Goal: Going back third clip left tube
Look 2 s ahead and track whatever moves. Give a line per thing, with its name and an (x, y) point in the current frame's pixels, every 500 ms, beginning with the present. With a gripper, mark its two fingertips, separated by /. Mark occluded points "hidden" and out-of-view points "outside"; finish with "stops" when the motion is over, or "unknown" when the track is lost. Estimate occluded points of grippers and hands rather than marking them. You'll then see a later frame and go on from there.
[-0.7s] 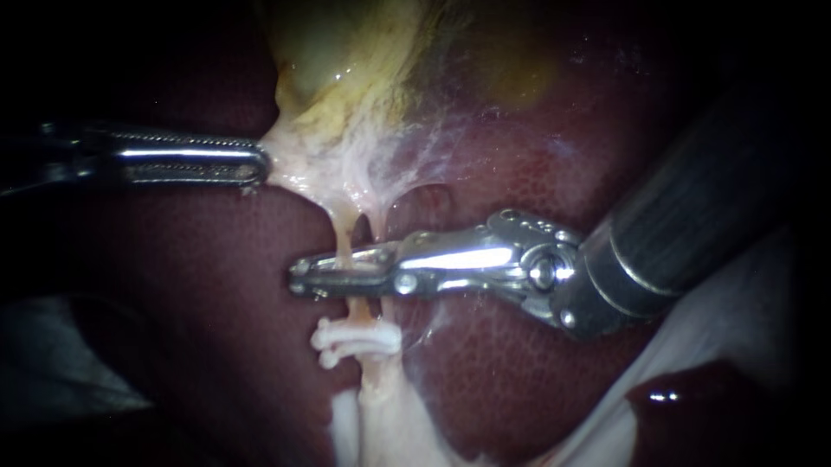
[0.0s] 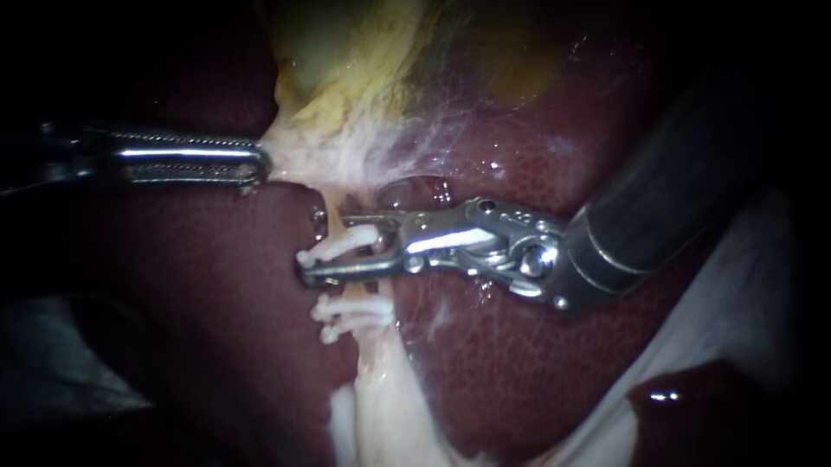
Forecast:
right gripper: (316, 217)/(303, 275) (333, 221)/(311, 285) (353, 222)/(336, 292) (433, 224)/(432, 308) (486, 229)/(489, 316)

